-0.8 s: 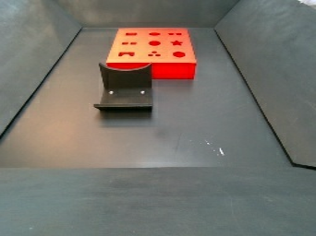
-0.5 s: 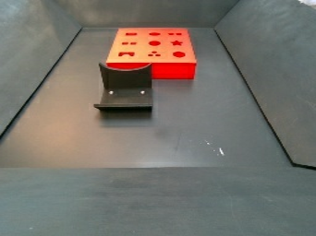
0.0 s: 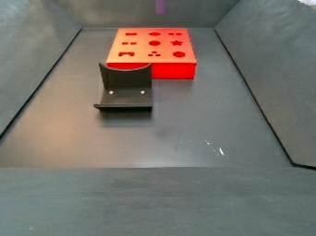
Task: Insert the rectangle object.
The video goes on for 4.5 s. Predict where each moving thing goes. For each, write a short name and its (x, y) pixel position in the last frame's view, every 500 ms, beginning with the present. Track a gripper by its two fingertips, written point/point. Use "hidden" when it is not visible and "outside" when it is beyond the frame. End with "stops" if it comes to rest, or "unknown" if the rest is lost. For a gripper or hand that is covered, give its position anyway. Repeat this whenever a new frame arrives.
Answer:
purple rectangular peg: (160, 2) (154, 7) (144, 7) (139, 8) (134, 9) (130, 11) (129, 14) (129, 17) (130, 18) (131, 20)
robot gripper: outside outside outside outside outside (130, 5)/(130, 3) (129, 10)/(129, 8) (128, 12)/(129, 11) (129, 13)/(130, 11) (130, 15)/(131, 13)

